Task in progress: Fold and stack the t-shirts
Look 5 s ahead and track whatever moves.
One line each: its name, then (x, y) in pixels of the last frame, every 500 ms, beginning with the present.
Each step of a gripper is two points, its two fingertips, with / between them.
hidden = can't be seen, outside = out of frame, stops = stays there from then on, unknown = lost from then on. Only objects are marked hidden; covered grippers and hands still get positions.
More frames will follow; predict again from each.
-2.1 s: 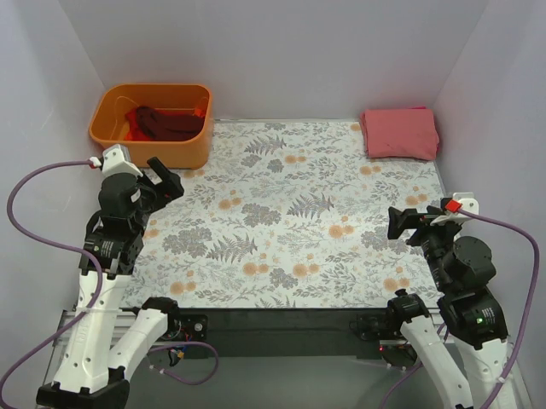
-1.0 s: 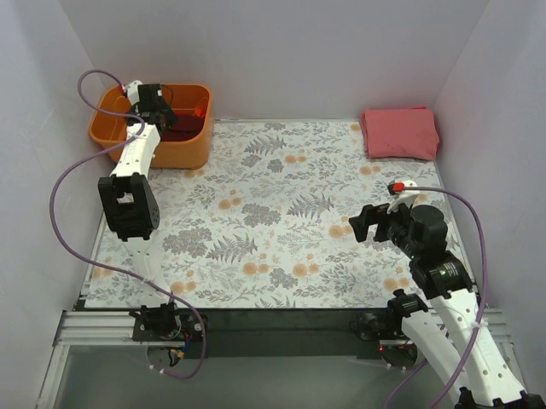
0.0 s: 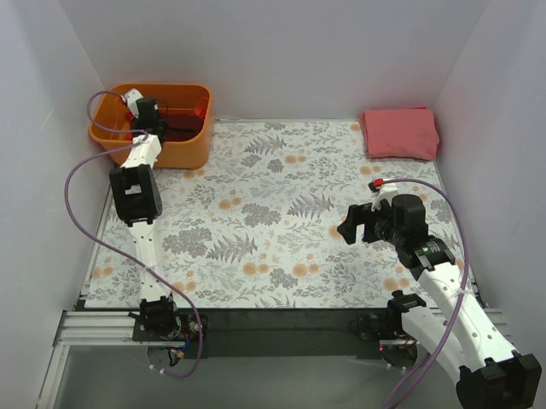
maroon t-shirt: (169, 124) (168, 118) (168, 115) (171, 121) (171, 122) (169, 118) (169, 104) (204, 87) (256, 131) (285, 211) (289, 237)
robot's left gripper: (154, 126)/(156, 124) (140, 85)/(143, 84) (161, 114)/(164, 112) (165, 124)/(177, 113) (171, 127)/(175, 123) (162, 97)/(165, 94) (159, 65)/(161, 62) (211, 25)/(213, 23) (297, 48)/(299, 47) (231, 195)/(235, 193) (206, 221)/(211, 220)
robot's right gripper: (338, 227)/(362, 221) (339, 226)/(363, 219) (338, 230)/(361, 223) (338, 231)/(361, 223) (337, 231)/(361, 224) (337, 231)/(361, 224) (338, 230)/(361, 223) (341, 224)/(365, 215) (356, 212)/(384, 204) (348, 220)/(374, 213) (338, 235)/(353, 234)

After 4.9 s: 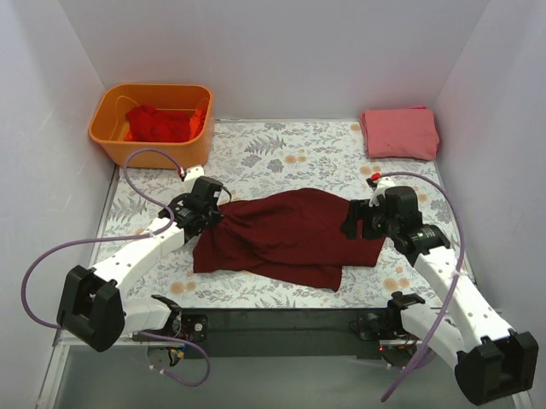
maroon t-shirt: (290, 237) (287, 239) (292, 212) (293, 211) (293, 211) (299, 214) (305, 214) (306, 212) (309, 202) stops
robot's left gripper: (210, 215)/(214, 213) (205, 226)/(209, 224) (201, 206)/(223, 198) (199, 230)/(220, 222) (203, 243)/(220, 235) (202, 243)/(218, 233) (205, 242)/(219, 233) (215, 215)/(221, 211) (229, 180)/(231, 179) (207, 183)/(227, 175) (215, 225)/(231, 220)
robot's right gripper: (341, 227)/(362, 225) (337, 234)/(349, 234) (345, 173)/(356, 177) (326, 198)/(341, 198) (347, 232)/(351, 232) (366, 230)/(368, 231) (374, 232)/(376, 233) (381, 233)/(383, 235) stops

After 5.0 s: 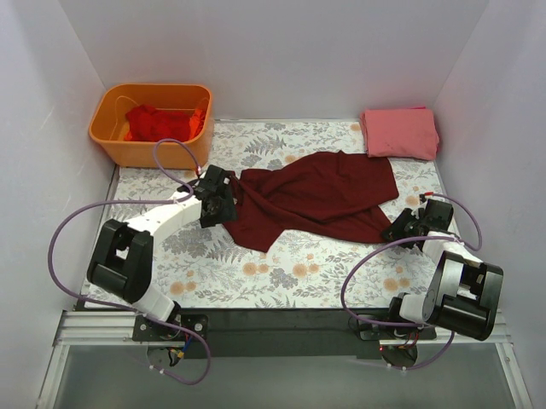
maroon t-shirt: (311, 199) (311, 199) (309, 201) (308, 202) (308, 202) (307, 203) (304, 207) stops
robot's left gripper: (214, 224)/(231, 219) (225, 224)/(228, 223) (188, 227)/(205, 222) (203, 248)/(225, 241) (214, 249)/(229, 245) (220, 248)/(222, 247) (210, 242)/(212, 241) (207, 246)/(209, 245) (207, 240)/(209, 239) stops
robot's right gripper: (382, 233)/(385, 235) (381, 233)/(385, 235) (381, 232)/(384, 234) (380, 232)/(383, 234) (380, 232)/(383, 234) (380, 232)/(383, 235) (381, 236)/(394, 242) (390, 239)/(405, 246) (382, 248)/(395, 254) (387, 243)/(400, 248) (387, 237)/(400, 243)

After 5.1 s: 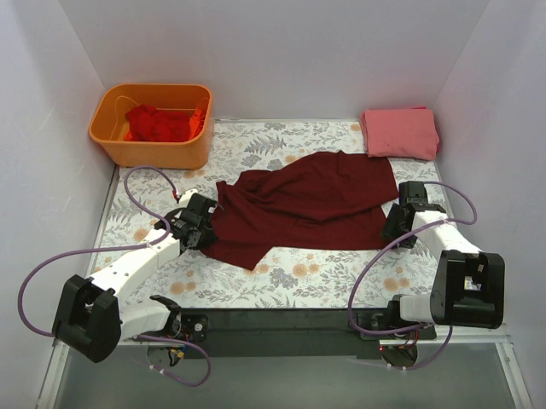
maroon t-shirt: (302, 209) (302, 209) (305, 197) (302, 167) (276, 179) (274, 241) (291, 272) (291, 265) (290, 258) (289, 260) (288, 266)
robot's left gripper: (207, 240)/(209, 240) (207, 240)/(209, 239) (203, 234)/(204, 233) (162, 118)/(164, 116) (6, 124)/(8, 123) (159, 101)/(161, 100) (214, 179)/(215, 179) (215, 156)/(216, 155) (211, 161)/(212, 161) (203, 189)/(205, 188) (206, 211)/(208, 210)
robot's right gripper: (386, 239)/(400, 245) (388, 242)/(394, 245) (392, 240)/(392, 240) (431, 142)/(431, 142) (499, 142)/(499, 142) (427, 146)/(427, 146) (385, 192)/(385, 192) (387, 175)/(387, 175) (388, 173)/(388, 173) (391, 193)/(391, 193) (397, 201)/(397, 201)

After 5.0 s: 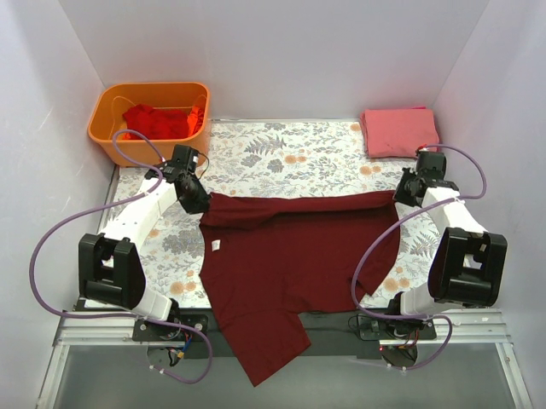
robot's left gripper: (205, 210)/(207, 209) (209, 223)/(210, 222) (211, 225)/(213, 224) (214, 228)/(216, 227) (215, 233)/(217, 232) (217, 240)/(219, 239) (219, 244)/(221, 243) (225, 212)/(227, 210) (230, 189)/(232, 188) (230, 191)/(232, 190) (230, 193)/(232, 193)
robot's right gripper: (397, 199)/(397, 199) (396, 214)/(396, 214) (396, 216)/(396, 216) (395, 223)/(395, 223) (395, 224)/(395, 224) (395, 223)/(395, 223) (395, 222)/(396, 223) (390, 212)/(407, 218) (336, 206)/(348, 204) (270, 228)/(276, 220) (255, 227)/(260, 219)

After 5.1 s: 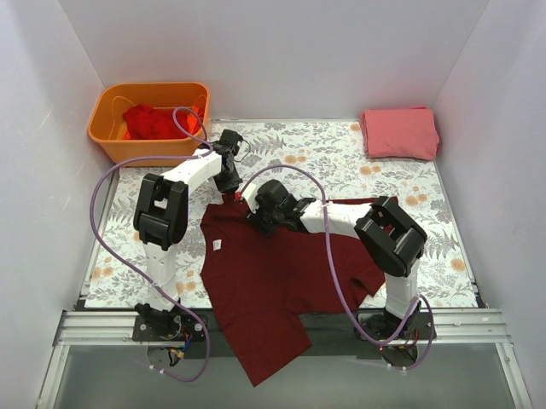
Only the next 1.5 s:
robot's right gripper: (255, 228)/(261, 219) (259, 225)/(260, 223) (258, 223)/(258, 223) (262, 232)/(262, 232)

